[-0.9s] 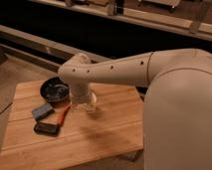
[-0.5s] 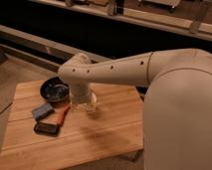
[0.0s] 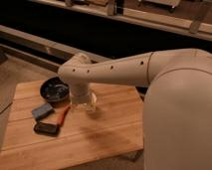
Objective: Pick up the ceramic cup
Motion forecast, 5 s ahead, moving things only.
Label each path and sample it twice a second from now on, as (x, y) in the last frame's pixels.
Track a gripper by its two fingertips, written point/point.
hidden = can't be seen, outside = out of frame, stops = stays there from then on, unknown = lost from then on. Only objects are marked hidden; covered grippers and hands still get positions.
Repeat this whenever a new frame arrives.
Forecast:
robot's right gripper: (74, 112)/(95, 110) (74, 112)/(95, 110) (74, 112)/(95, 110) (74, 112)/(95, 110) (74, 106)/(94, 107) (80, 96)/(99, 100) (90, 95)/(109, 98) (88, 100)/(106, 102) (91, 101)/(109, 103) (85, 106)/(100, 108) (91, 105)/(93, 105)

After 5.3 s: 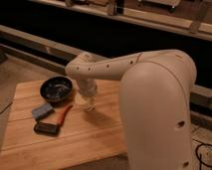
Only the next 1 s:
white ceramic cup: (84, 101) (78, 98) (79, 98)
robot's right gripper: (92, 103)/(93, 103) (86, 100)/(88, 100) (88, 101)/(89, 101)

